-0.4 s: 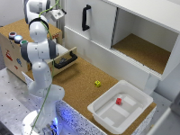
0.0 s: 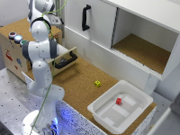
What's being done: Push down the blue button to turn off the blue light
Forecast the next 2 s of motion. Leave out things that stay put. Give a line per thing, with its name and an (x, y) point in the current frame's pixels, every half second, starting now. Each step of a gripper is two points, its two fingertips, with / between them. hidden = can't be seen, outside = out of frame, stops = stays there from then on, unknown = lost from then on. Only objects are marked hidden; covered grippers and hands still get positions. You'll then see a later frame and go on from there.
gripper: (42, 27)/(34, 27) (37, 25)/(28, 24) (29, 24)/(19, 26) (25, 26)/(15, 28) (23, 26)/(13, 28)

